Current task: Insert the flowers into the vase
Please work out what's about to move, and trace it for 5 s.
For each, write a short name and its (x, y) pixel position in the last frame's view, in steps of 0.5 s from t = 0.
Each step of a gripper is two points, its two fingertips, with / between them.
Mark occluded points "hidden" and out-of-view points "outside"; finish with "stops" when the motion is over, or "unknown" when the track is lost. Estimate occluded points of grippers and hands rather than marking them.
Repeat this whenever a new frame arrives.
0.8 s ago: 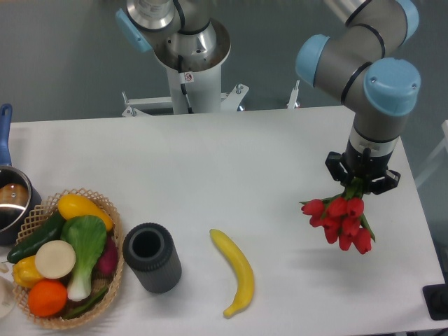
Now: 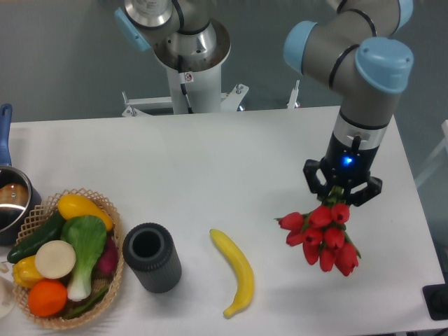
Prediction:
red tulip bouquet: (323, 232) (283, 258) (225, 239) (160, 221) (105, 215) (86, 228) (99, 249) (114, 257) (127, 240) (134, 228) (133, 223)
gripper: (329, 209)/(329, 209) (283, 243)/(283, 243) (229, 233)/(229, 233) (179, 219)/(179, 219) (111, 220)/(109, 218) (96, 233)/(94, 230) (112, 249)/(107, 242) (131, 266)/(122, 255) (152, 262)/(122, 228) (178, 236)/(144, 204) (226, 218)/(189, 192)

